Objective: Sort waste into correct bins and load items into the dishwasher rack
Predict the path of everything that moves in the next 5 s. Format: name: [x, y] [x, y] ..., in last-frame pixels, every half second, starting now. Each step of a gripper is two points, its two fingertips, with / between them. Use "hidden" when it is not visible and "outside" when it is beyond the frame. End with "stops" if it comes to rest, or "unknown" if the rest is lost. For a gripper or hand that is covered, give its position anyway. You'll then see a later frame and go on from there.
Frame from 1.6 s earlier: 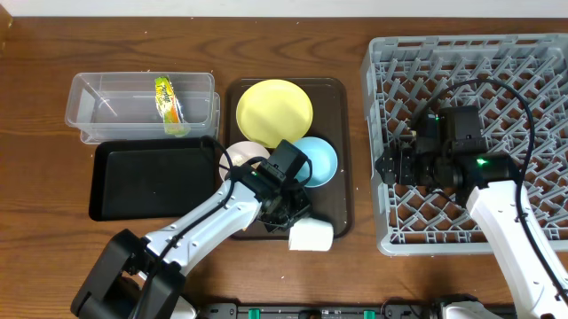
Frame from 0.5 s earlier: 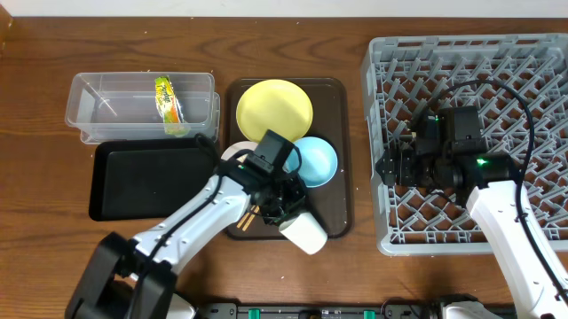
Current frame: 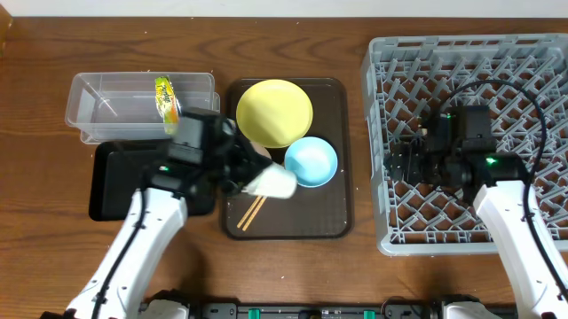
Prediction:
white cup: [272, 182] [285, 158] [294, 142] [297, 143] [306, 146] [306, 146] [306, 146] [312, 148] [321, 150] [401, 96] [434, 65]
robot's left gripper: [271, 162]/[272, 162] [268, 124]/[268, 123] [283, 128]/[283, 128] [285, 126]/[285, 126] [298, 134]/[299, 133] [299, 134]/[299, 133] [298, 132]/[298, 132] [298, 133]/[299, 131] [283, 146]/[290, 142] [242, 160]/[255, 156] [210, 163]/[233, 158]
robot's right gripper: [384, 161]/[417, 165] [353, 154]/[374, 148] [321, 163]/[330, 146] [311, 165]/[320, 143] [302, 164]/[309, 139] [302, 166]/[309, 144] [308, 161]/[314, 145] [309, 161]/[314, 147] [323, 162]/[337, 153] [398, 114]/[423, 112] [440, 67]/[468, 69]

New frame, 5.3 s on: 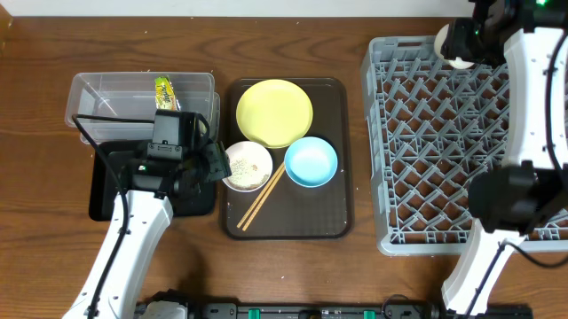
white cup: [454, 47] [454, 63] [455, 68] [452, 75] [445, 71] [441, 72] [441, 72] [441, 72] [441, 72] hidden hidden
light blue bowl: [311, 162] [311, 162] [311, 162] [311, 162] [311, 162] [311, 162] [311, 162] [311, 162] [310, 163] [331, 118] hidden
robot's right gripper: [447, 51]/[473, 55] [445, 65]/[469, 71] [445, 69]/[469, 74] [444, 78]/[468, 84] [435, 64]/[464, 71] [434, 61]/[473, 72] [376, 94]/[413, 94] [312, 135]/[341, 124] [326, 158]/[332, 156] [340, 127]/[340, 127] [433, 52]/[433, 52]

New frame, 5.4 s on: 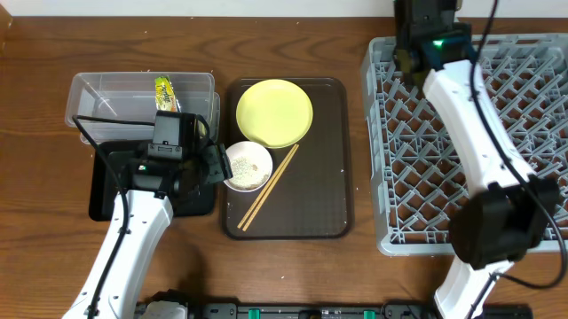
pale pink bowl: [246, 166] [246, 166] [246, 166] [246, 166] [246, 166] [246, 166] [246, 166] [225, 166] [200, 166] [190, 170] [183, 167]
rice grains: [244, 173] [244, 173] [244, 173] [244, 173] [244, 173] [244, 173] hidden hidden [192, 175] [182, 180] [178, 182]
robot's left gripper: [201, 168]/[229, 161] [201, 168]/[229, 161] [201, 169]/[229, 161] [201, 169]/[229, 161] [211, 153]/[240, 150] [255, 155]/[280, 158] [271, 170]/[277, 171] [270, 165]/[271, 165] [226, 157]/[227, 157] [194, 155]/[195, 154] [177, 145]/[177, 145]
robot's right gripper: [457, 38]/[457, 38] [438, 55]/[438, 55] [421, 84]/[421, 84] [385, 98]/[405, 96] [400, 106]/[442, 111] [397, 110]/[440, 115] [396, 110]/[440, 115] [396, 114]/[440, 118] stops

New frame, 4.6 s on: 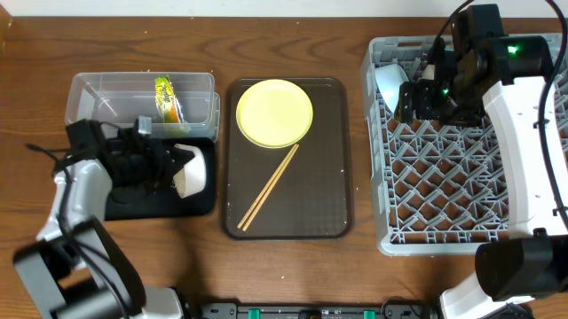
pale pink bowl: [189, 171] [182, 166] [175, 161] [172, 165] [201, 168] [237, 168] [273, 168] [287, 173] [295, 180] [304, 186] [305, 187]
robot's left gripper: [192, 154]/[192, 154] [173, 144]/[173, 143] [158, 144]/[157, 144] [157, 147]/[157, 146] [154, 142]/[154, 141] [207, 134]/[207, 133] [294, 167]/[295, 167] [322, 188]/[325, 189] [293, 181]/[311, 185] [203, 176]/[228, 170] [199, 177]/[224, 170]
robot's right gripper: [396, 116]/[441, 120] [396, 116]/[441, 120] [396, 116]/[441, 120] [396, 116]/[441, 120] [396, 116]/[441, 120] [396, 116]/[441, 120] [396, 116]/[441, 120] [395, 117]/[441, 120] [392, 114]/[439, 117] [333, 136]/[372, 127] [317, 185]/[336, 180]

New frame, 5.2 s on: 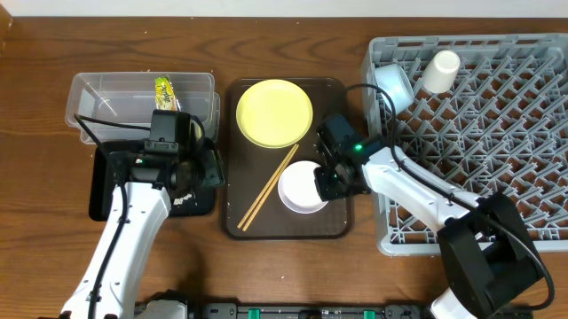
pale pink bowl: [305, 187] [309, 186] [359, 115] hidden hidden [498, 101] [492, 103] [484, 106] [480, 107] [494, 100] [487, 103]
robot's right gripper: [320, 192]/[334, 190] [332, 182]/[332, 182] [397, 109]/[397, 109] [496, 78]/[496, 78] [514, 94]/[514, 94] [515, 108]/[515, 108] [510, 109]/[510, 109] [500, 109]/[504, 109] [491, 108]/[491, 108] [507, 96]/[507, 96] [497, 97]/[497, 97]

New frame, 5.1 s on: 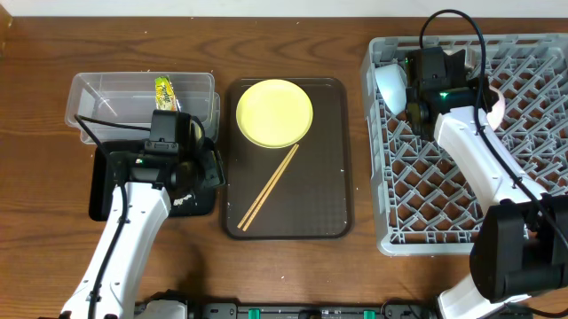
pale pink bowl: [485, 105] [488, 103] [490, 107] [476, 111] [457, 113] hidden hidden [439, 121] stops
robot's left gripper: [198, 178]/[225, 171] [198, 178]/[225, 171] [198, 178]/[225, 171] [198, 178]/[225, 171] [198, 178]/[225, 171] [198, 178]/[225, 171] [198, 178]/[225, 171] [193, 181]/[220, 174] [158, 195]/[183, 181] stops
robot's right gripper: [495, 97]/[495, 97] [494, 89]/[494, 89] [503, 97]/[503, 97] [475, 100]/[475, 100] [439, 116]/[456, 111] [395, 110]/[431, 105] [388, 116]/[418, 111] [348, 126]/[374, 120] [287, 160]/[309, 154] [238, 183]/[258, 173] [249, 203]/[271, 193]

